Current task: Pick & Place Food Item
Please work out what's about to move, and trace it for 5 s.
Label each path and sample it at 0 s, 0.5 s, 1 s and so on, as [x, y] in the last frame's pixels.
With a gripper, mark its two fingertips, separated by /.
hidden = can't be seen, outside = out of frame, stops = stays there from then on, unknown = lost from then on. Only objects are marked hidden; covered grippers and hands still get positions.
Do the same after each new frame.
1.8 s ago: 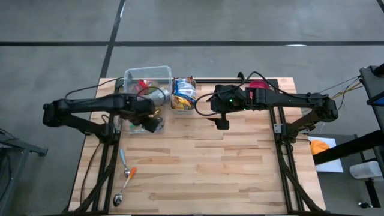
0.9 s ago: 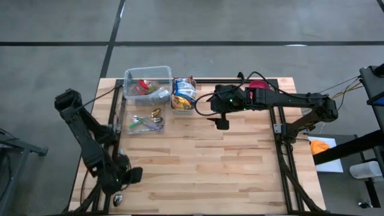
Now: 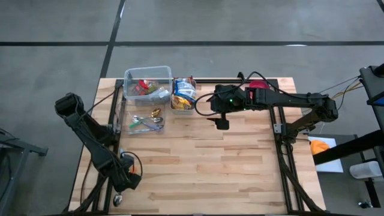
orange-handled spoon: [125, 187] [125, 187] [125, 186] [125, 186] [125, 185] [130, 181] [134, 167] hidden hidden hidden hidden
robot's left gripper: [124, 179]/[129, 182] [125, 181]/[129, 185] [124, 179]/[128, 183] [127, 180]/[128, 181] [128, 180]/[128, 181] [132, 180]/[133, 180] [141, 151]/[142, 152] [143, 122]/[143, 123] [141, 109]/[142, 109] [145, 111]/[146, 111] [145, 117]/[145, 118]

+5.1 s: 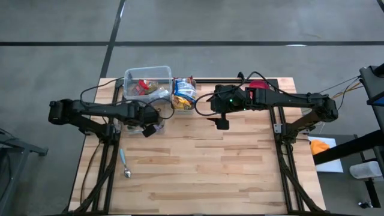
light blue-handled spoon: [125, 163] [125, 163] [125, 163] [125, 163] [125, 163] [125, 163] [125, 163] [125, 163] [125, 163] [129, 163] [135, 162]
robot's left gripper: [145, 117]/[145, 118] [146, 117]/[147, 118] [145, 115]/[148, 119] [147, 113]/[152, 118] [140, 127]/[148, 126] [128, 152]/[136, 150] [125, 170]/[132, 168] [116, 175]/[125, 174] [115, 171]/[122, 169] [125, 168]/[132, 166] [136, 164]/[143, 162]

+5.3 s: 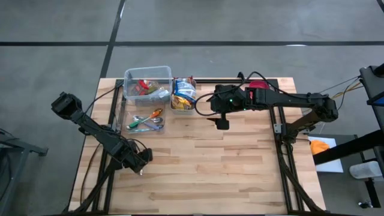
light blue-handled spoon: [137, 161] [137, 161] [137, 161] [137, 161] [137, 161] [140, 159] [143, 157] [151, 145] [153, 128] [144, 116] [138, 111]
robot's left gripper: [137, 164]/[144, 162] [134, 165]/[141, 163] [136, 164]/[139, 163] [137, 164]/[138, 164] [137, 164]/[138, 164] [140, 164]/[142, 164] [145, 160]/[146, 160] [152, 150]/[153, 149] [158, 134]/[158, 134] [146, 117]/[147, 118] [140, 112]/[141, 113]

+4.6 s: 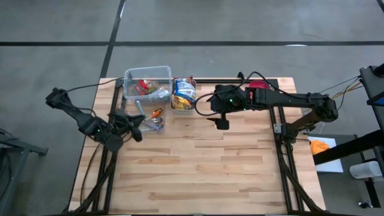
robot's left gripper: [144, 115]/[145, 116] [140, 113]/[140, 114] [137, 114]/[138, 115] [138, 116]/[139, 117] [138, 121]/[139, 122] [139, 117]/[140, 118] [138, 120]/[139, 121] [142, 120]/[143, 121] [143, 121]/[144, 121] [143, 120]/[146, 123] [143, 118]/[147, 122]

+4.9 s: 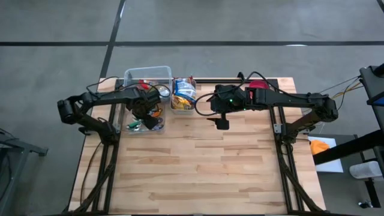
robot's left gripper: [142, 119]/[146, 123] [149, 112]/[153, 115] [157, 111]/[160, 116] [161, 128]/[161, 128] [154, 127]/[154, 127] [145, 129]/[145, 129] [149, 137]/[149, 137] stops
robot's right gripper: [207, 119]/[207, 102] [207, 119]/[207, 102] [207, 119]/[207, 102] [207, 119]/[207, 102] [207, 119]/[207, 102] [207, 119]/[207, 102] [207, 119]/[207, 102] [207, 119]/[207, 102] [200, 119]/[201, 104] [212, 127]/[211, 113] [234, 129]/[232, 114]

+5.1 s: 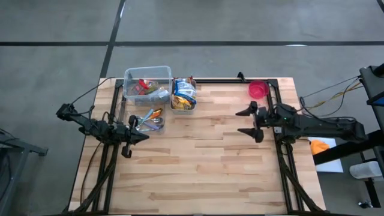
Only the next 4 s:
robot's right gripper: [236, 129]/[234, 115] [243, 134]/[240, 120] [245, 134]/[240, 120] [244, 134]/[240, 120] [245, 131]/[242, 117] stops

